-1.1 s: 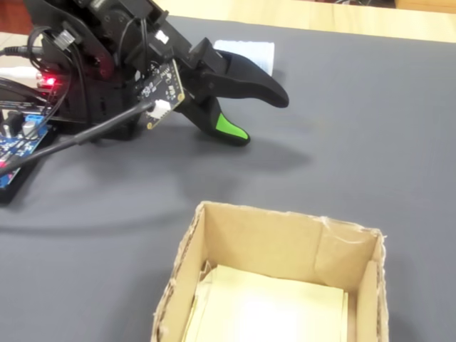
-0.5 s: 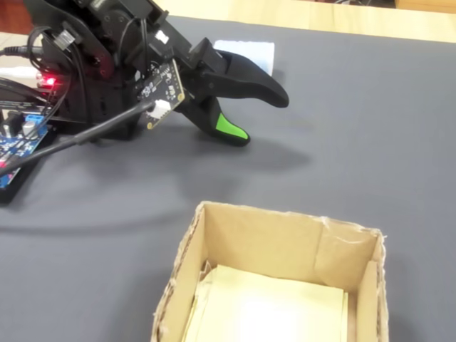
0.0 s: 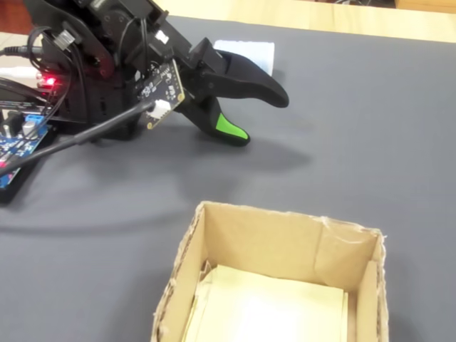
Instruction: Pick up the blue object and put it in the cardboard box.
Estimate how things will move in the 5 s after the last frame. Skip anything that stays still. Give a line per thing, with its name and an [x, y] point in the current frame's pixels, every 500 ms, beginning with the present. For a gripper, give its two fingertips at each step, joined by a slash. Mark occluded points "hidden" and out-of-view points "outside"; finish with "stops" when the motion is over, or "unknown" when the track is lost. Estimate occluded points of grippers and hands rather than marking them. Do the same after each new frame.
light blue roll: [242, 59] [242, 59] [242, 59] [242, 59] [242, 59] [242, 59] [242, 59] [291, 61] [351, 64] [331, 147] [301, 279]
gripper: [280, 117]/[252, 138] [280, 117]/[252, 139] [280, 117]/[252, 139] [282, 116]/[249, 136] [292, 64]/[262, 91] [263, 23]/[255, 50] [257, 40]/[252, 63] [275, 51]/[270, 67] [418, 7]/[397, 33] [353, 178]/[339, 185] [287, 276]/[279, 261]

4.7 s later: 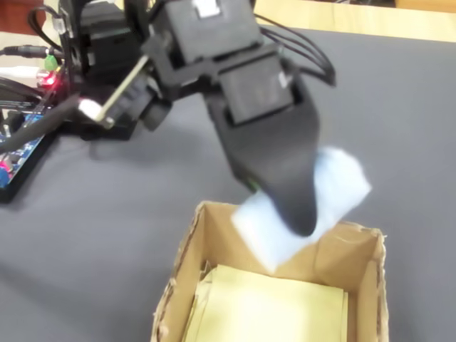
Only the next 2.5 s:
light blue roll: [301, 209] [301, 326] [300, 333] [299, 340] stops
gripper: [311, 244]/[302, 237] [301, 277]/[285, 254] [383, 191]/[342, 196] [410, 51]/[361, 90] [363, 21]/[329, 64] [310, 87]/[281, 115]

